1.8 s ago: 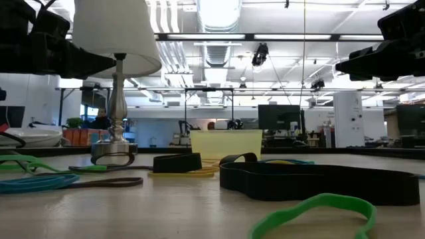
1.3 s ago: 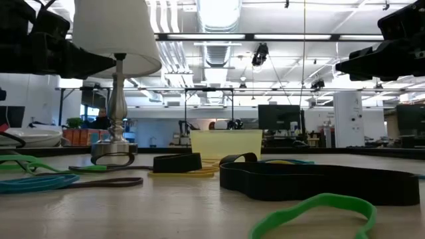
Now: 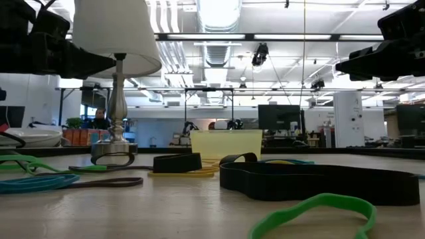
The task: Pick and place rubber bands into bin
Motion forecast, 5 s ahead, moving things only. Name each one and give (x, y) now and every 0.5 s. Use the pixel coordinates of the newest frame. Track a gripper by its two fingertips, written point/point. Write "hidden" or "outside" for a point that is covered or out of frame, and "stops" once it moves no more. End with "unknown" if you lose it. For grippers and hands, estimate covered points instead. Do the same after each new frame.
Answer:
robot's left gripper: (115, 73)/(113, 73) (115, 73)/(113, 73) (115, 73)/(113, 73) (115, 73)/(113, 73) (115, 73)/(113, 73) (115, 75)/(113, 70) (116, 75)/(114, 71) (117, 81)/(115, 77) (107, 99)/(100, 93) (141, 47)/(133, 42) outside
robot's right gripper: (340, 67)/(336, 68) (340, 67)/(336, 68) (340, 67)/(336, 68) (340, 67)/(336, 68) (340, 67)/(336, 68) (338, 48)/(334, 52) (337, 40)/(334, 46) (337, 41)/(333, 46) (331, 65)/(327, 68) (336, 1)/(331, 5) outside

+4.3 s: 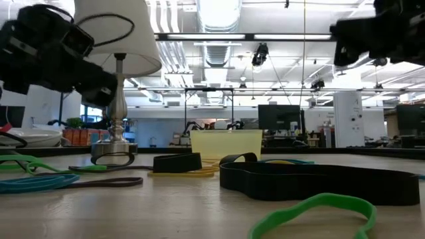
robot's left gripper: (116, 80)/(107, 75) (163, 11)/(156, 3) outside outside outside (120, 10)/(110, 4) (113, 68)/(102, 69) (92, 95)/(85, 99) (97, 102)/(91, 106) (112, 137)/(108, 145) (118, 144)/(115, 151)
robot's right gripper: (335, 22)/(330, 26) outside outside outside outside outside outside (300, 16)/(296, 18) (294, 17)/(291, 19) stops

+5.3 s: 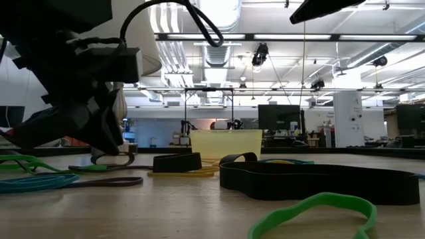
small black rubber band: (113, 159) (111, 158) (110, 158) (139, 139) (175, 115) (211, 92) (211, 106) (213, 112) (230, 150) stops
robot's left gripper: (119, 145)/(115, 152) (114, 150)/(111, 158) (117, 150)/(115, 155) (126, 140)/(126, 140) (169, 87)/(169, 87) (214, 87)/(214, 87) (213, 103)/(213, 103) (215, 107)/(215, 107) (214, 105)/(216, 109) (189, 94)/(189, 97) (128, 91)/(123, 93)
robot's right gripper: (295, 20)/(292, 22) (295, 20)/(292, 21) (295, 20)/(292, 22) (295, 20)/(292, 22) (295, 21)/(292, 22) (296, 22)/(292, 23) (297, 26)/(294, 27) (297, 26)/(294, 28) (298, 28)/(294, 29) (306, 58)/(303, 58) (284, 79)/(279, 79)

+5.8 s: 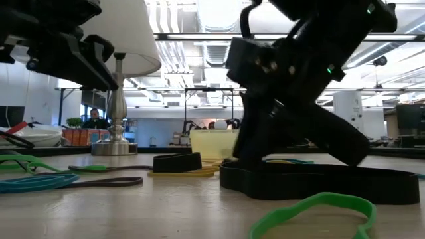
small black rubber band: (238, 163) (238, 161) (238, 161) (238, 161) (237, 161) (233, 143) (228, 113) (225, 93) (231, 110) (230, 118) (225, 140)
robot's right gripper: (241, 163)/(237, 157) (246, 140)/(242, 134) (253, 153)/(249, 147) (249, 155)/(245, 149) (244, 153)/(241, 148) (238, 154)/(237, 151) (228, 126)/(228, 126) (230, 87)/(230, 87) (235, 110)/(235, 110) (235, 112)/(235, 112) (234, 114)/(237, 111)

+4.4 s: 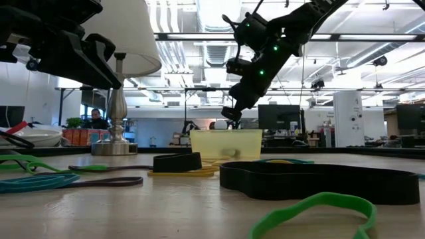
small black rubber band: (231, 114) (226, 135) (224, 146) stops
small black rubber band: (8, 158) (8, 158) (8, 158) (9, 158) (10, 158) (11, 158) (62, 108) (49, 135) (138, 77) (191, 76) (214, 89)
green rubber band: (13, 163) (13, 163) (13, 163) (14, 163) (14, 163) (15, 164) (92, 120) (96, 156) (96, 163) stops
robot's left gripper: (118, 85)/(110, 86) (117, 86)/(110, 87) (102, 106)/(94, 107) (50, 142)/(41, 141) (17, 153)/(5, 152) (1, 164)/outside (64, 110)/(63, 110) (44, 143)/(43, 143) (151, 70)/(150, 71) (191, 79)/(191, 79) (215, 93)/(215, 93)
robot's right gripper: (235, 112)/(235, 112) (234, 113)/(237, 111) (231, 115)/(234, 113) (229, 111)/(228, 112) (234, 106)/(232, 106) (234, 106)/(232, 106) (234, 106)/(232, 106) (234, 106)/(232, 106) (234, 103)/(232, 103) (251, 29)/(251, 28) (285, 12)/(284, 12)

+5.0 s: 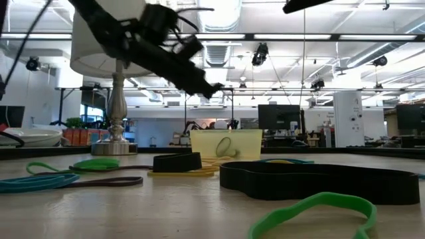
small black rubber band: (214, 89) (225, 116) (226, 130) (226, 144) (226, 152) (226, 152) (226, 152) (226, 152) hidden hidden hidden
robot's left gripper: (215, 93)/(215, 93) (223, 118)/(223, 118) (221, 117)/(224, 119) (213, 110)/(215, 113) (191, 80)/(189, 82) (143, 102)/(135, 103) (135, 82)/(125, 82) stops
robot's right gripper: (285, 12)/(284, 12) (286, 16)/(285, 16) (287, 18)/(286, 18) (291, 31)/(290, 31) (285, 39)/(283, 39) (263, 64)/(259, 65) (235, 118)/(231, 118) (241, 159)/(232, 156) (246, 167)/(238, 162) (246, 169)/(243, 167) (230, 152)/(230, 152)

